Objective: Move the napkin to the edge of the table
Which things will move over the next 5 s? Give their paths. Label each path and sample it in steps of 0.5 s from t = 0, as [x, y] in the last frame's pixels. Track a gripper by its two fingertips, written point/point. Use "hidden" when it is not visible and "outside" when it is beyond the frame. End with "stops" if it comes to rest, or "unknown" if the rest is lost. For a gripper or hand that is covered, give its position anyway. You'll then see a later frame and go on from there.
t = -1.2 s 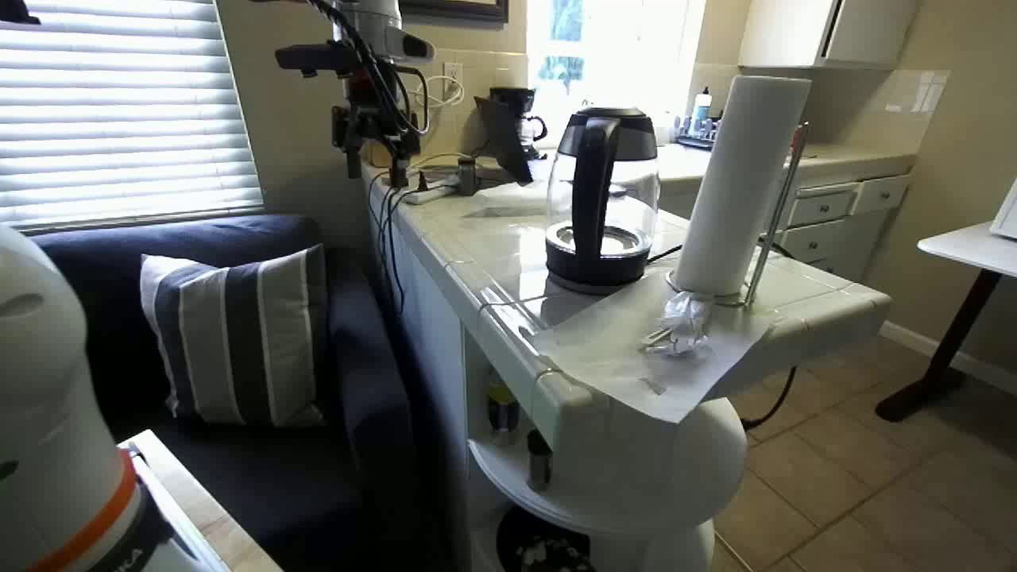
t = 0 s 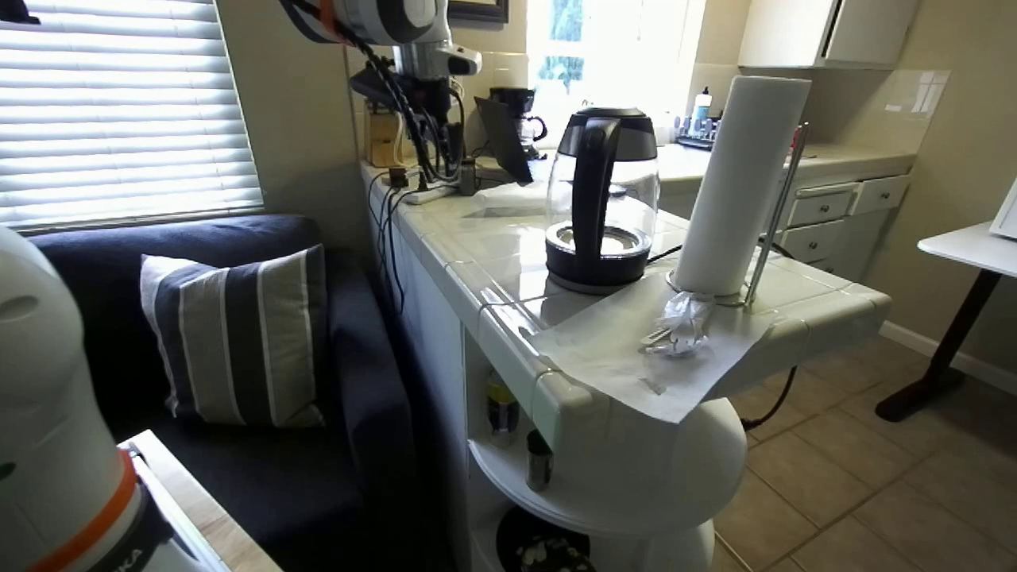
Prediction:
white paper napkin: [513, 197] [513, 197] [513, 197] [513, 197] [513, 197] [518, 171] [521, 147] [516, 142] [508, 137] [476, 133] [495, 150]
clear round plastic lid: [508, 207] [508, 207] [508, 207] [508, 207] [508, 207] [505, 194] [502, 182] [501, 177] [494, 171] [462, 166] [483, 179]
gripper: [452, 179]/[425, 165] [508, 182]/[493, 161] [532, 200]/[528, 176] [531, 211]/[530, 190] [528, 210]/[528, 204] [512, 182]/[512, 180] [506, 148]/[506, 147] [503, 145]/[503, 144] [498, 135]/[498, 133] [463, 135]/[463, 133] [490, 154]/[490, 151]

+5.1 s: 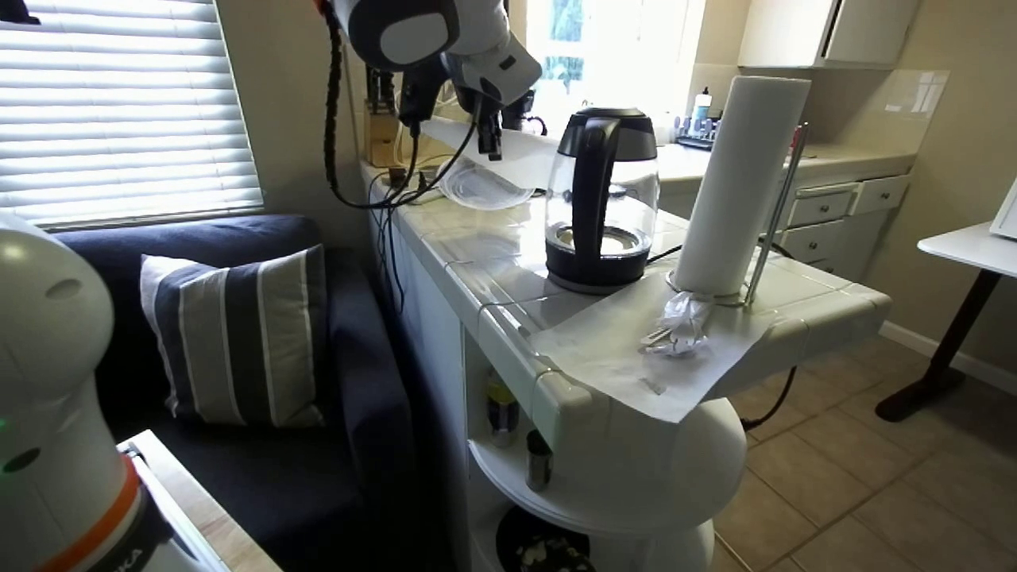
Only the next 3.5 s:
white paper napkin: [497, 153] [502, 190] [493, 221] [488, 238] stops
clear round plastic lid: [486, 181] [492, 206] [487, 231] [485, 246] stops
gripper: [494, 158]/[494, 155] [511, 197]/[510, 194] [503, 240]/[502, 218] [504, 252]/[501, 218] [529, 234]/[519, 210] [428, 145]/[413, 140] [412, 118]/[395, 120] [413, 119]/[395, 121]

